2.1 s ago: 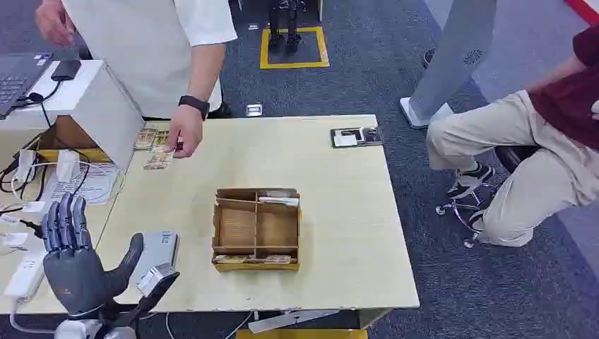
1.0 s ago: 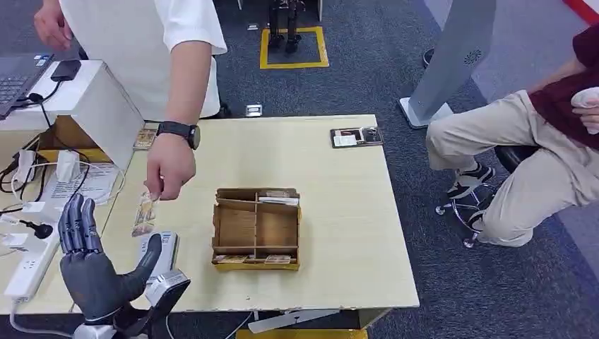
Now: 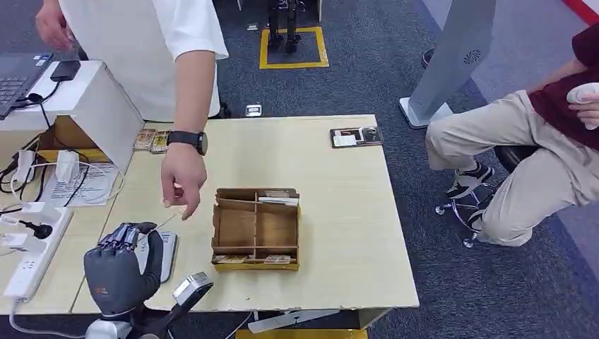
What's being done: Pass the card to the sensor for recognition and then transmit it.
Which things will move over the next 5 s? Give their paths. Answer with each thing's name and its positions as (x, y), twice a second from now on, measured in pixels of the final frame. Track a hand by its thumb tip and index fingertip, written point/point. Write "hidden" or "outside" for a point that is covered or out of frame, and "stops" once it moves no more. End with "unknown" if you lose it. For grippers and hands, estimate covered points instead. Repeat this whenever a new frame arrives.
yellow picture card: (159, 226) (161, 227) (157, 229) (133, 232) (126, 243) (140, 252) (154, 261) (156, 262) (144, 249) (124, 219) (128, 189)
white handheld controller: (585, 101) (575, 114) (585, 134) (586, 152) (573, 162) (567, 167) (561, 172) (563, 165) (580, 116) (567, 95) (564, 87)
robot hand: (153, 232)/(150, 226) (155, 232)/(153, 226) (154, 234)/(151, 227) (130, 236)/(126, 228) (124, 244)/(119, 237) (143, 254)/(138, 247) (162, 265)/(157, 257) (165, 266)/(160, 258) (148, 252)/(143, 244) (124, 222)/(118, 215) (125, 203)/(102, 187)
human hand with watch on the right: (168, 204)/(184, 217) (190, 146)/(201, 163) (199, 131)/(211, 158) (199, 132)/(211, 158) (199, 132)/(211, 158) (199, 133)/(211, 158) (199, 133)/(211, 158) (179, 147)/(197, 166) (150, 151)/(159, 171) (130, 163)/(138, 186) (126, 166)/(131, 187)
operator's human hand: (587, 96)/(570, 107) (576, 108)/(560, 120) (587, 131)/(577, 145) (586, 143)/(577, 159) (572, 153)/(565, 168) (565, 157)/(558, 173) (559, 161)/(551, 179) (561, 153)/(557, 170) (577, 109)/(562, 125) (566, 92)/(547, 103) (563, 81)/(544, 93)

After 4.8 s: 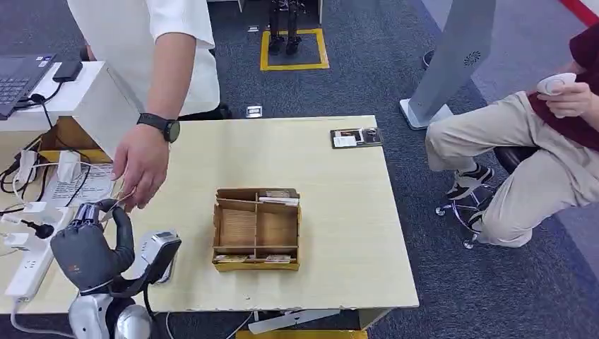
yellow picture card: (117, 204) (144, 167) (157, 150) (160, 144) stops
white handheld controller: (558, 89) (573, 83) (583, 84) (590, 90) (589, 94) (582, 98) (576, 101) (577, 101) (585, 101) (585, 98) (577, 98)
robot hand: (118, 210)/(112, 202) (135, 192)/(86, 164) (155, 197)/(89, 162) (176, 218)/(112, 183) (194, 235)/(144, 197) (210, 250)/(182, 204) (226, 264)/(221, 212) (219, 258)/(216, 212) (218, 268)/(221, 217) (219, 278)/(222, 226) (223, 284)/(226, 234)
human hand with watch on the right: (114, 177)/(122, 201) (145, 150)/(144, 165) (154, 139)/(153, 151) (148, 139)/(152, 150) (156, 136)/(162, 148) (174, 131)/(180, 145) (191, 126)/(197, 142) stops
operator's human hand: (558, 85)/(538, 96) (571, 75)/(553, 88) (581, 75)/(565, 88) (589, 82)/(576, 92) (588, 86)/(575, 95) (580, 89)/(566, 98) (572, 92)/(558, 101) (574, 91)/(558, 96) (582, 95)/(568, 103) (582, 91)/(568, 98) (574, 88)/(559, 95)

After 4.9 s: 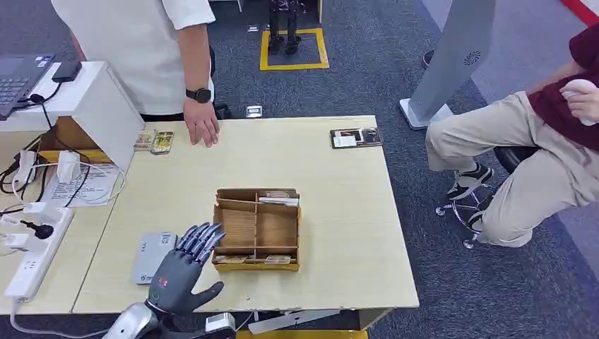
white handheld controller: (581, 97) (561, 100) (552, 104) (559, 101) (560, 101) (560, 100) (564, 99) (567, 98) (561, 102) stops
robot hand: (222, 284)/(224, 233) (228, 287)/(234, 235) (238, 278)/(245, 228) (237, 273)/(242, 223) (238, 257)/(240, 250) (241, 260)/(243, 255) (244, 266)/(243, 241) (245, 271)/(241, 226) (242, 267)/(236, 222) (238, 263)/(231, 218) (246, 271)/(243, 227)
operator's human hand: (578, 88)/(563, 95) (559, 89)/(544, 96) (550, 95)/(536, 103) (558, 90)/(545, 98) (559, 90)/(546, 98) (560, 89)/(546, 98) (563, 88)/(549, 98) (565, 88)/(551, 100) (560, 92)/(546, 102) stops

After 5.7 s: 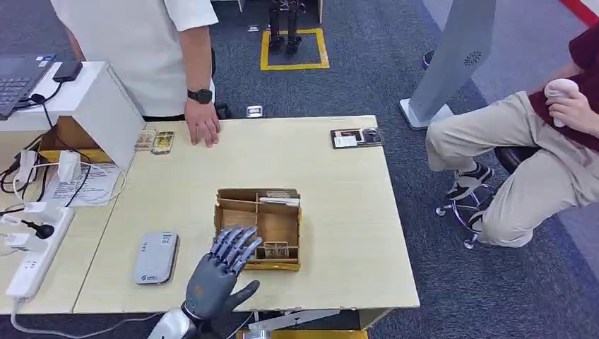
white handheld controller: (562, 98) (556, 100) (551, 104) (550, 103) (549, 102) (548, 101) (550, 94) (553, 87) (552, 85) (544, 91) (539, 94)
robot hand: (257, 283)/(260, 240) (246, 264)/(229, 220) (238, 260)/(226, 216) (244, 263)/(237, 219) (250, 266)/(248, 221) (256, 269)/(259, 224) (260, 272)/(265, 227) (264, 275)/(271, 230) (272, 277)/(281, 232) (286, 277)/(298, 230) (288, 282)/(303, 236)
human hand with watch on the right: (188, 127)/(194, 144) (191, 127)/(197, 144) (284, 148)/(289, 155) (286, 158)/(295, 167) (289, 167)/(300, 179) (292, 177)/(305, 192) (266, 157)/(286, 173) (240, 137)/(267, 154) (224, 125)/(256, 142) stops
operator's human hand: (562, 89)/(547, 99) (556, 91)/(542, 100) (551, 94)/(538, 102) (550, 92)/(537, 101) (548, 91)/(535, 99) (547, 89)/(533, 97) (549, 82)/(537, 90) (552, 75)/(540, 82) (551, 73)/(538, 80) (543, 79)/(530, 85) (539, 81)/(526, 88)

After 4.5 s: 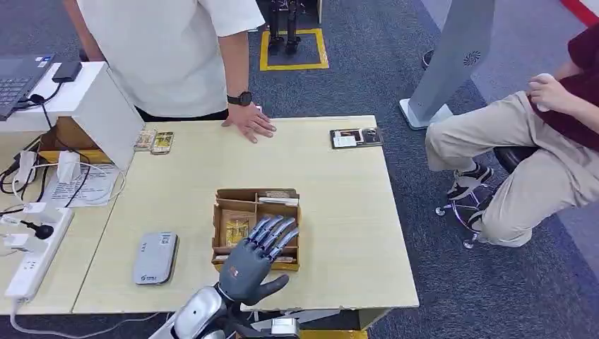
pale picture card: (280, 259) (280, 259) (280, 259) (280, 259) (280, 259) (280, 259) (280, 259) (280, 259) (281, 260) (276, 251) (239, 196)
white handheld controller: (544, 91) (539, 94) (537, 93) (535, 95) (533, 97) (531, 97) (529, 97) (532, 97) (534, 91) (538, 61) (524, 48)
robot hand: (286, 277)/(298, 230) (288, 282)/(303, 236) (286, 283)/(302, 238) (284, 280)/(300, 238) (283, 279)/(298, 237) (281, 277)/(295, 234) (278, 273)/(290, 228) (278, 263)/(282, 256) (279, 264)/(282, 256) (275, 254)/(277, 246) (239, 196)/(238, 189)
human hand with watch on the right: (223, 125)/(256, 142) (223, 125)/(256, 142) (223, 125)/(256, 142) (223, 125)/(256, 142) (223, 125)/(256, 142) (223, 125)/(256, 142) (223, 125)/(256, 142) (223, 125)/(256, 142) (224, 126)/(256, 142) (229, 131)/(255, 144) (233, 142)/(247, 153)
operator's human hand: (543, 79)/(530, 85) (539, 81)/(526, 88) (537, 82)/(524, 90) (535, 84)/(522, 92) (533, 85)/(520, 93) (531, 86)/(518, 94) (529, 87)/(516, 95) (532, 87)/(518, 95) (534, 80)/(521, 88) (537, 52)/(524, 64) (523, 41)/(511, 52)

